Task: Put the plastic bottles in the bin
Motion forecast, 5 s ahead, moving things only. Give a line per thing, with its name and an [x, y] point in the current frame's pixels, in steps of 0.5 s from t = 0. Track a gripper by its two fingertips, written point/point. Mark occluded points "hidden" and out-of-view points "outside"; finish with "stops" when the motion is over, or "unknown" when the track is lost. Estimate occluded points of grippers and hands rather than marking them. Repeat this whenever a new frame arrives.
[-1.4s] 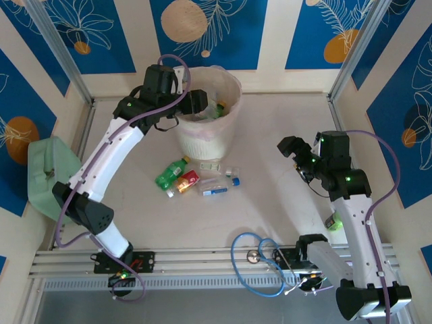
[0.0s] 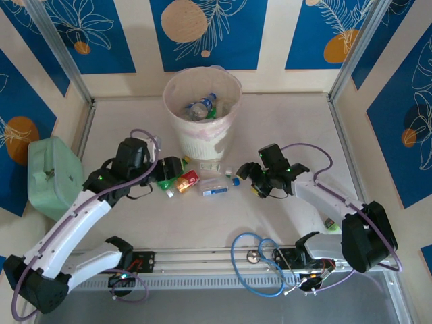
clear bottle with blue cap: [218, 186] [221, 186] [223, 186] [228, 187] [230, 190] [231, 192] [230, 187] [229, 179] [222, 182] [204, 200] [195, 209]
green bottle with yellow cap: [172, 173] [172, 173] [172, 173] [172, 173] hidden hidden hidden hidden hidden hidden [156, 155]
robot's left gripper: [166, 167]/[180, 164] [193, 186]/[210, 186] [205, 178]/[223, 180] [221, 185]/[236, 191] [220, 177]/[235, 189] [218, 183]/[231, 197] [222, 192]/[230, 204] [222, 183]/[229, 193] [214, 179]/[223, 190] [207, 178]/[220, 192] [159, 184]/[181, 186]
robot's right gripper: [240, 176]/[253, 188] [248, 171]/[260, 184] [257, 172]/[268, 185] [262, 171]/[273, 185] [268, 170]/[279, 184] [272, 171]/[282, 186] [275, 171]/[285, 186] [277, 164]/[286, 179] [254, 153]/[266, 161] [251, 154]/[265, 161] [220, 189]/[238, 191]

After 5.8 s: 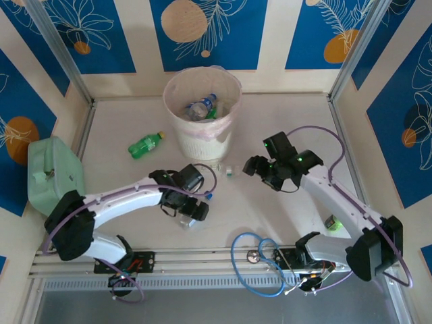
clear bottle with blue cap: [195, 210] [194, 211] [194, 210] [198, 202] [201, 195] [205, 188] [205, 188] [205, 178] [202, 117] [206, 96] [213, 112]
robot's left gripper: [179, 205]/[201, 214] [187, 209]/[203, 219] [188, 208]/[198, 214] [192, 196]/[201, 202] [195, 191]/[204, 197] [195, 191]/[204, 197] [195, 191]/[204, 198] [179, 177]/[202, 188] [134, 154]/[160, 151] [121, 158]/[146, 148] [120, 148]/[141, 136]
robot's right gripper: [248, 172]/[266, 181] [256, 175]/[272, 186] [258, 173]/[273, 184] [237, 169]/[250, 178] [214, 168]/[226, 174] [211, 169]/[220, 173] [210, 169]/[217, 172] [214, 162]/[219, 164] [227, 100]/[231, 102] [218, 72]/[231, 82] [236, 98]/[250, 107]

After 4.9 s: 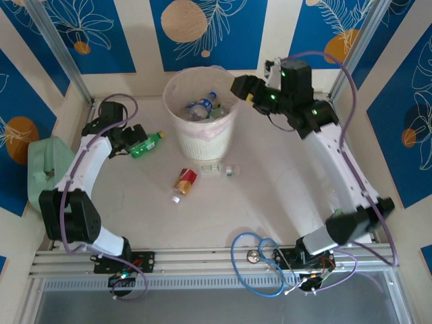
green bottle with yellow cap: [145, 144] [145, 145] [146, 146] [149, 153] [151, 153] [142, 141] [146, 103] [172, 78] [183, 92] [194, 106] [196, 109]
robot's left gripper: [118, 149]/[140, 138] [128, 137]/[149, 129] [135, 143]/[155, 137] [142, 160]/[161, 156] [147, 159]/[158, 157] [140, 155]/[151, 152] [129, 101]/[143, 97] [179, 92]/[192, 91] [180, 94]/[197, 92] [170, 97]/[189, 94] [151, 171]/[171, 169]
robot's right gripper: [231, 87]/[245, 96] [249, 143]/[264, 151] [253, 148]/[269, 155] [254, 150]/[270, 158] [257, 150]/[271, 159] [257, 150]/[271, 158] [257, 150]/[271, 159] [259, 154]/[273, 162] stops

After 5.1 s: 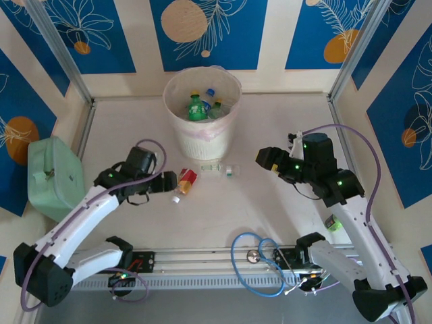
bottle with red and gold label: [184, 184] [184, 184] [184, 184] [182, 184] [182, 168] [190, 127] [197, 87] [205, 86] [214, 95] stops
robot's left gripper: [153, 183]/[173, 181] [169, 184]/[188, 181] [173, 184]/[189, 183] [177, 184]/[188, 183] [170, 180]/[181, 179] [160, 146]/[171, 144] [189, 78]/[202, 77] [193, 80]/[204, 78] [198, 83]/[220, 79] [169, 104]/[190, 101] [159, 173]/[177, 169]
robot's right gripper: [258, 157]/[272, 165] [258, 158]/[272, 167] [260, 160]/[275, 168] [261, 159]/[276, 168] [258, 160]/[273, 168] [257, 159]/[272, 167] [260, 161]/[275, 169] [261, 162]/[276, 170] [261, 161]/[276, 169] [252, 167]/[266, 176] [242, 171]/[256, 181]

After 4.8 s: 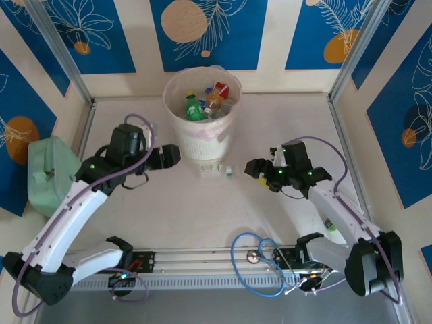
clear bottle with white cap: [219, 170] [219, 171] [219, 173] [219, 174] [219, 175] [219, 176] [218, 178] [219, 179] [219, 181] [216, 174] [215, 126]
robot's left gripper: [159, 155]/[178, 152] [161, 176]/[177, 171] [156, 178]/[172, 172] [156, 177]/[172, 172] [155, 177]/[171, 172] [154, 178]/[171, 173] [154, 178]/[170, 173] [154, 182]/[170, 176] [153, 181]/[169, 175] [147, 180]/[163, 173] [141, 177]/[157, 170]
robot's right gripper: [246, 171]/[259, 180] [240, 164]/[249, 170] [235, 157]/[241, 162] [235, 173]/[240, 176] [227, 176]/[241, 180] [222, 171]/[236, 172] [219, 184]/[234, 184] [219, 189]/[231, 187] [219, 191]/[228, 188] [215, 199]/[222, 196] [205, 172]/[213, 168]

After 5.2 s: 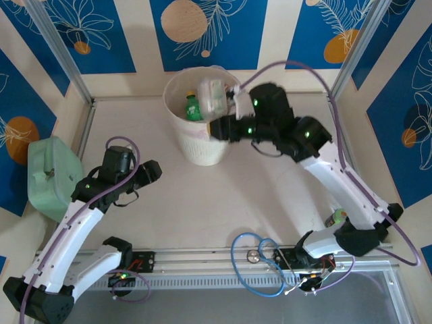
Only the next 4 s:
clear bottle with white cap: [214, 106] [209, 79] [199, 92] stops
robot's left gripper: [141, 176]/[157, 169] [141, 176]/[157, 169] [142, 175]/[158, 168] [126, 161]/[151, 153] [112, 164]/[138, 159] [109, 166]/[133, 160] [121, 157]/[145, 155] [124, 155]/[148, 155] [129, 153]/[153, 154]
robot's right gripper: [210, 127]/[218, 125] [205, 96]/[215, 96] [204, 98]/[220, 98] [251, 137]/[276, 135] [282, 168]/[308, 169] [294, 159]/[318, 164] [270, 156]/[290, 154] stops

